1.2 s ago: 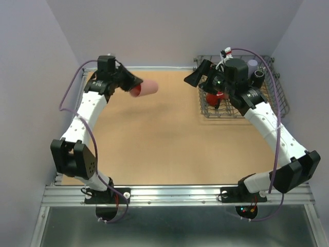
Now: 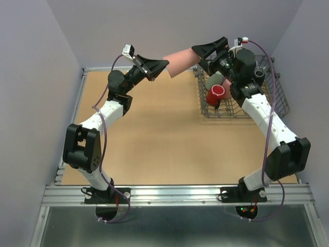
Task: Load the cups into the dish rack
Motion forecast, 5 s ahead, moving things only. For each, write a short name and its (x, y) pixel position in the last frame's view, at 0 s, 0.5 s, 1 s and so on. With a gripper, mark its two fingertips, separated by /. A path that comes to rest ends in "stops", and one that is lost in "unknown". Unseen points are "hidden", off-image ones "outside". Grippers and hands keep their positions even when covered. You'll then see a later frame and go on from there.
large pink cup: (182, 62) (184, 65) (185, 64) (189, 67) (216, 74) (242, 85) (256, 94) (259, 99) (257, 102) stops
robot's left gripper: (168, 60)/(168, 60) (170, 62)/(170, 62) (173, 63)/(173, 63) (175, 72)/(174, 66) (155, 86)/(156, 80) (150, 107)/(156, 100) (143, 116)/(152, 110) (139, 121)/(150, 114) (139, 120)/(149, 114) (139, 120)/(149, 113) (139, 116)/(149, 109)
robot's right gripper: (192, 47)/(197, 60) (189, 46)/(192, 59) (190, 48)/(193, 57) (194, 49)/(197, 58) (244, 53)/(249, 63) (260, 64)/(270, 72) (265, 81)/(276, 87) (268, 85)/(278, 93) (267, 88)/(276, 96) (264, 86)/(277, 97) (269, 65)/(284, 77)

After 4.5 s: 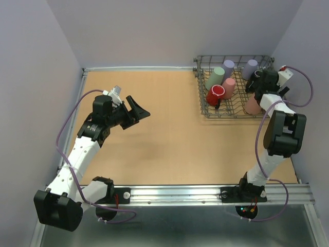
robot's left gripper: (139, 120)/(149, 113) (139, 116)/(149, 109) (135, 96)/(147, 90) (118, 83)/(132, 76) (99, 101)/(116, 98) (96, 114)/(112, 111) (99, 107)/(114, 106) (100, 115)/(116, 113) stops
robot's right gripper: (264, 86)/(277, 97) (269, 65)/(284, 77) (255, 60)/(265, 73) (246, 93)/(256, 105) (240, 107)/(250, 119) (231, 110)/(243, 121) (227, 110)/(241, 119) (228, 103)/(241, 115) (232, 116)/(248, 124) (230, 117)/(247, 121) (228, 114)/(244, 117)

